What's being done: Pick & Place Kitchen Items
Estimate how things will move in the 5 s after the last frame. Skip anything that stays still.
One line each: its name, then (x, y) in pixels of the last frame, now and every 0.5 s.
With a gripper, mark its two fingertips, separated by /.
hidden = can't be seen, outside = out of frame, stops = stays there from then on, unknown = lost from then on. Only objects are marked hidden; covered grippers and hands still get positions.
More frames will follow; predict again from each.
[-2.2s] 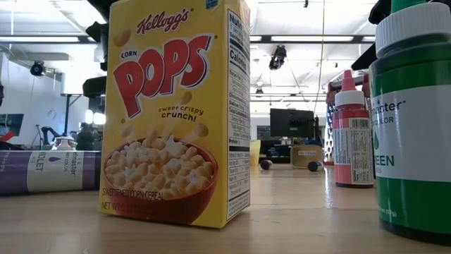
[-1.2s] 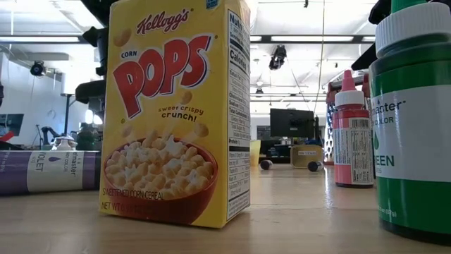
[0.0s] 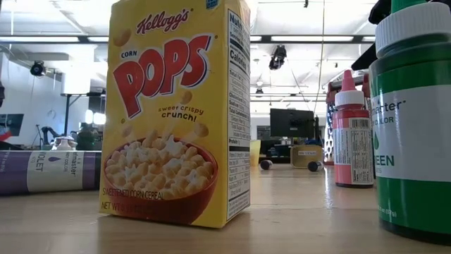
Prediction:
robot's left gripper: (198, 80)/(199, 79) (215, 77)/(218, 76) (213, 97)/(217, 96) (210, 110)/(215, 110) (205, 122)/(209, 122) (201, 138)/(205, 138) (200, 145)/(205, 145) (200, 151)/(204, 151) (200, 151)/(205, 152) (198, 143)/(204, 143) (211, 109)/(217, 106)

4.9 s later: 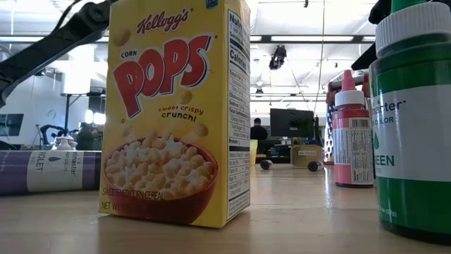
robot's left gripper: (207, 116)/(213, 114) (210, 84)/(215, 80) (194, 51)/(195, 47) (151, 46)/(148, 41) (108, 45)/(95, 39) (93, 41)/(72, 31) (113, 17)/outside (134, 50)/(78, 29) (155, 43)/(98, 19) (161, 62)/(92, 34) (174, 67)/(104, 36)

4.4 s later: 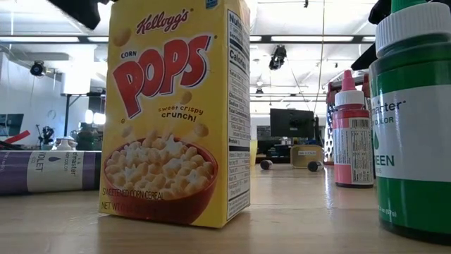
yellow Corn Pops cereal box: (176, 109) (177, 109) (178, 109) (178, 109) (180, 109) (187, 72) (191, 47) (184, 70) (177, 94) (170, 113) (168, 126)
robot's left gripper: (162, 54)/(97, 25) (169, 57)/(94, 22) (177, 74)/(101, 41) (185, 67)/(121, 37) (178, 65)/(131, 42) (179, 48)/(141, 31) (185, 28)/(174, 23) (176, 59)/(171, 55) (169, 85)/(165, 83) (166, 100)/(162, 100) (164, 112)/(160, 112)

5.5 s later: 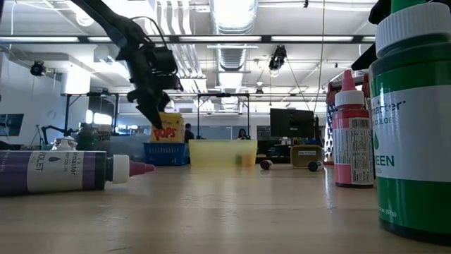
robot's left gripper: (163, 128)/(159, 129) (163, 126)/(159, 126) (162, 125)/(158, 126) (158, 125)/(153, 127) (158, 115)/(153, 117) (162, 99)/(160, 100) (164, 103)/(164, 103) (165, 104)/(165, 104) (165, 109)/(165, 109) (164, 114)/(164, 115) (161, 93)/(162, 92)

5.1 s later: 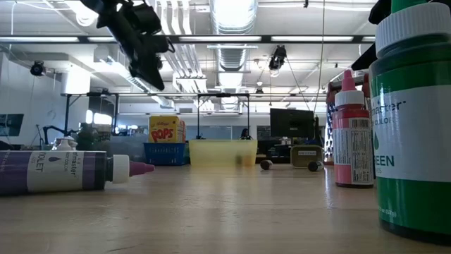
robot's left gripper: (162, 89)/(162, 88) (166, 71)/(165, 66) (123, 51)/(118, 46) (39, 37)/(22, 28) (58, 77)/(44, 71) (70, 106)/(54, 103) (70, 128)/(55, 127) (71, 136)/(56, 136) (72, 147)/(57, 148) (71, 158)/(55, 160) (72, 154)/(56, 156)

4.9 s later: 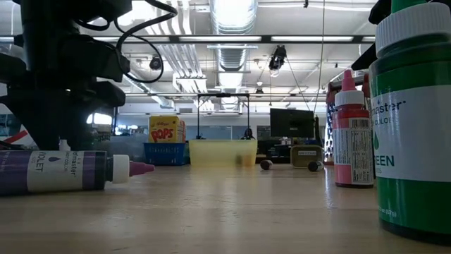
small dark bottle with white cap: (64, 158) (65, 158) (116, 133) (176, 102) (216, 82) (214, 104) (208, 120) (203, 132) (201, 135) (199, 139) (205, 127)
robot's left gripper: (72, 155)/(56, 157) (71, 155)/(57, 156) (76, 150)/(64, 151) (190, 92)/(186, 94) (211, 78)/(213, 77) (210, 102)/(212, 102) (201, 122)/(203, 122) (201, 127)/(203, 127) (195, 135)/(197, 135) (197, 135)/(197, 135) (204, 119)/(204, 120)

